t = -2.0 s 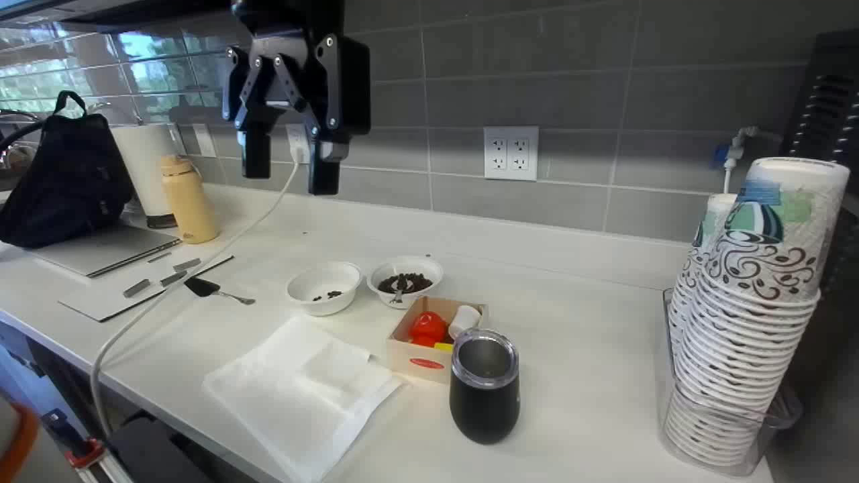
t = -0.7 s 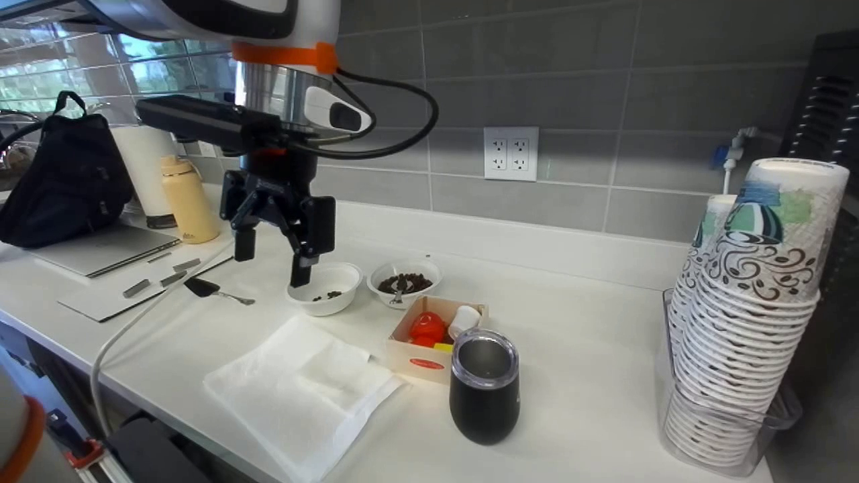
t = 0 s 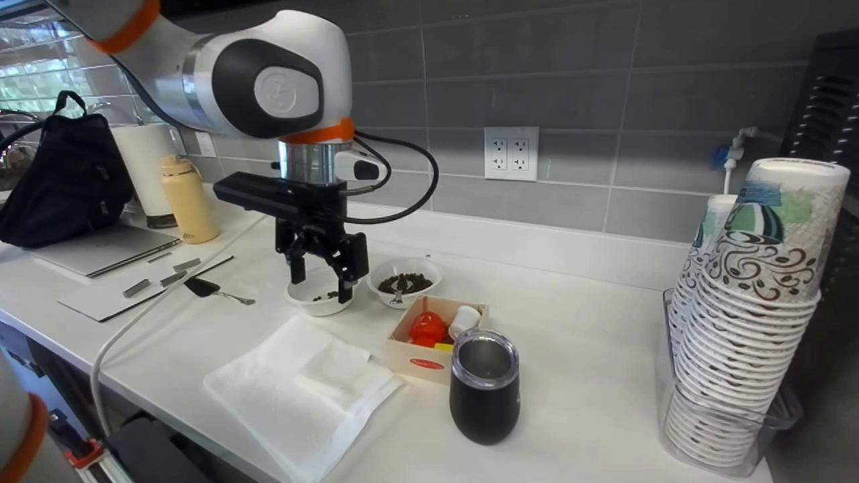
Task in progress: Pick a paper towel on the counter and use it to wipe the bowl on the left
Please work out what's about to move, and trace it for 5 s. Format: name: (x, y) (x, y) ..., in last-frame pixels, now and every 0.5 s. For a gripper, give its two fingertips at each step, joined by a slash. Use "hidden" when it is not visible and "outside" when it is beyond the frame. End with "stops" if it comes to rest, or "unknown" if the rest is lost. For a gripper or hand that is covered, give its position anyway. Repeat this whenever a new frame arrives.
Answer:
gripper: (345, 301)/(301, 284) (360, 333)/(318, 315) (360, 368)/(322, 345) (352, 378)/(330, 363) (348, 367)/(343, 364) (342, 364)/(336, 362) (342, 362)/(312, 351) (343, 364)/(301, 350) (334, 381)/(297, 367) (319, 390)/(307, 385) (314, 383)/(313, 383)

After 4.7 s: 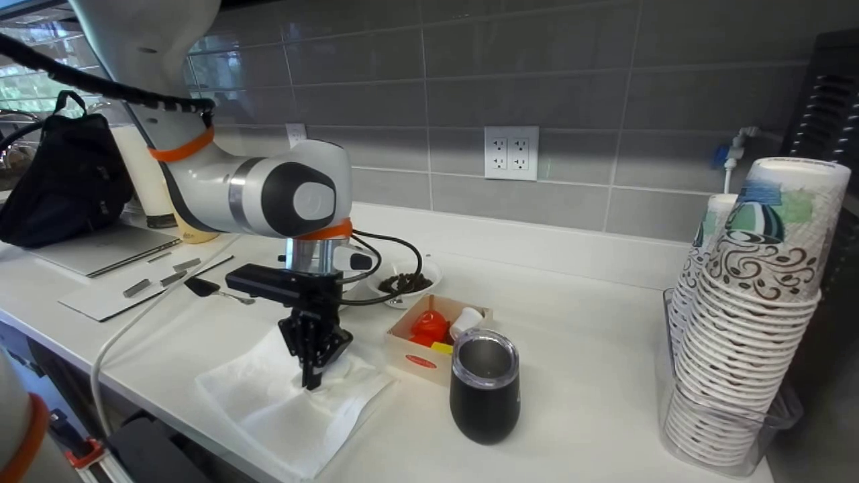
small folded paper towel: (319, 376) (321, 366) (310, 349) (304, 346) (309, 374) (312, 381) (314, 380) (318, 377) (321, 374) (325, 370) (316, 335)
large paper towel: (294, 398) (300, 396) (297, 389) (290, 388) (279, 403) (280, 405) (285, 402) (285, 401) (281, 401) stops
gripper: (314, 387)/(311, 386) (315, 374)/(314, 374) (298, 355)/(296, 355) (303, 344)/(286, 340) (317, 349)/(275, 339) (329, 369)/(285, 357) (320, 382)/(298, 376) (315, 371)/(311, 369) (314, 368)/(313, 367) (316, 361)/(315, 361) (308, 316)/(307, 316)

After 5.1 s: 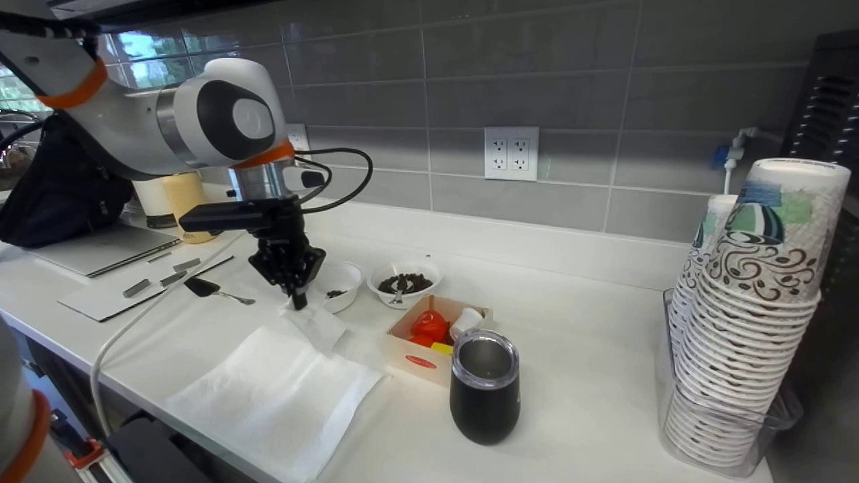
small folded paper towel: (311, 321) (295, 291) (303, 288) (309, 294) (303, 310) (302, 309) (302, 307) (313, 298) (323, 294) stops
gripper: (301, 306)/(300, 306) (283, 279)/(282, 279) (289, 281)/(287, 281) (298, 288)/(297, 288) (296, 315)/(295, 315) (299, 313)/(298, 313) (293, 306)/(292, 306) (305, 293)/(304, 292) (323, 288)/(321, 287) (334, 290)/(333, 290) (327, 306)/(326, 306)

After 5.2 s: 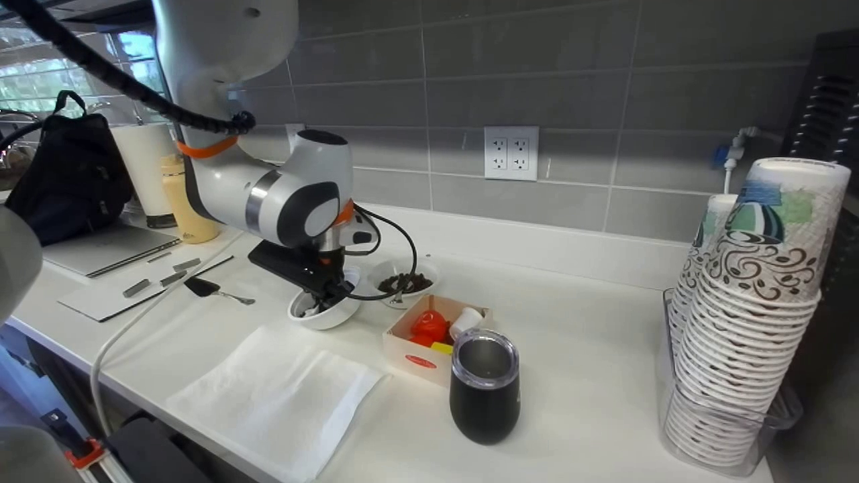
small folded paper towel: (326, 297) (321, 300) (321, 294) (327, 294) (341, 297) (328, 305) (301, 315) (294, 314) (306, 310) (318, 305) (336, 299)
white bowl with a few beans: (325, 298) (325, 300) (326, 298) (327, 298) (327, 299) (323, 304) (312, 313) (310, 313) (315, 310) (320, 307) (325, 302)
gripper: (323, 312)/(322, 312) (319, 306)/(318, 305) (321, 291)/(320, 291) (324, 292)/(323, 291) (343, 294)/(342, 294) (325, 306)/(324, 306) (297, 312)/(296, 312) (285, 308)/(284, 308) (286, 303)/(285, 303) (311, 294)/(310, 293) (339, 290)/(338, 289)

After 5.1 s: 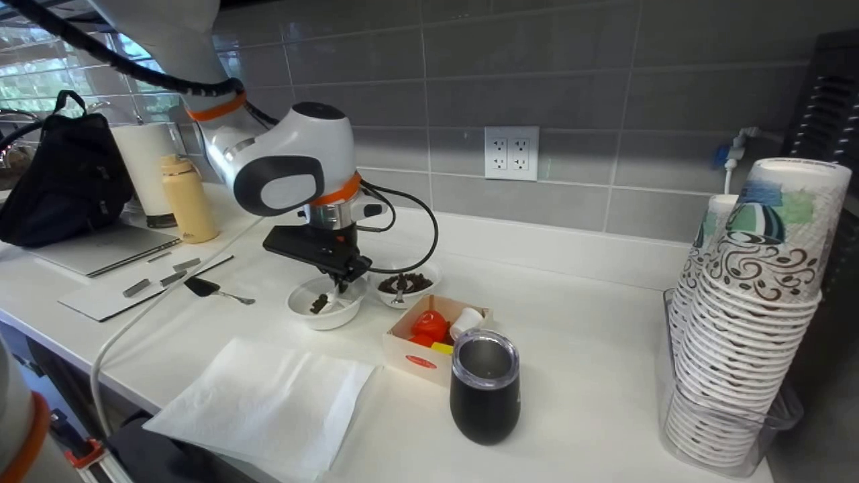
small folded paper towel: (340, 298) (343, 305) (313, 311) (311, 310) (309, 308) (315, 308) (328, 311) (312, 322) (295, 330) (289, 329) (301, 316)
large paper towel: (263, 412) (263, 412) (263, 412) (263, 412) (263, 412) (263, 412) (263, 412) (250, 425) (240, 435) stops
white bowl with a few beans: (326, 301) (326, 305) (318, 310) (317, 311) (315, 312) (314, 313) (315, 314) (305, 325) (296, 333) (294, 333) (301, 321)
gripper: (342, 290)/(341, 289) (354, 304)/(353, 304) (319, 303)/(318, 303) (295, 307)/(294, 306) (293, 300)/(292, 299) (317, 294)/(316, 293) (333, 303)/(331, 303) (319, 316)/(318, 316) (293, 322)/(291, 322) (289, 316)/(288, 316) (305, 308)/(304, 308)

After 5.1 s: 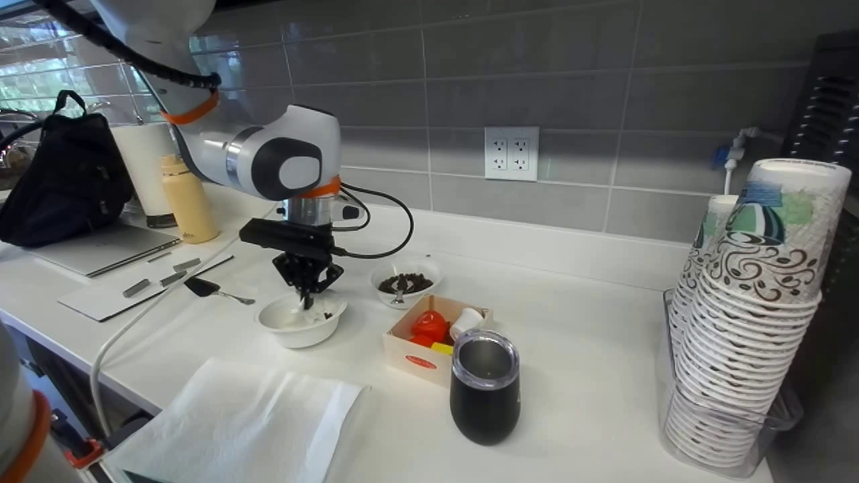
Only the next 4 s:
small folded paper towel: (303, 314) (313, 301) (322, 288) (317, 272) (283, 275) (268, 289) (261, 307) (255, 324) (254, 327)
white bowl with a few beans: (302, 319) (314, 307) (326, 296) stops
gripper: (308, 307)/(306, 306) (324, 287)/(322, 287) (331, 271)/(330, 270) (318, 255)/(317, 254) (272, 256)/(271, 256) (247, 295)/(246, 295) (239, 327)/(235, 326) (253, 319)/(221, 313) (264, 294)/(217, 286)

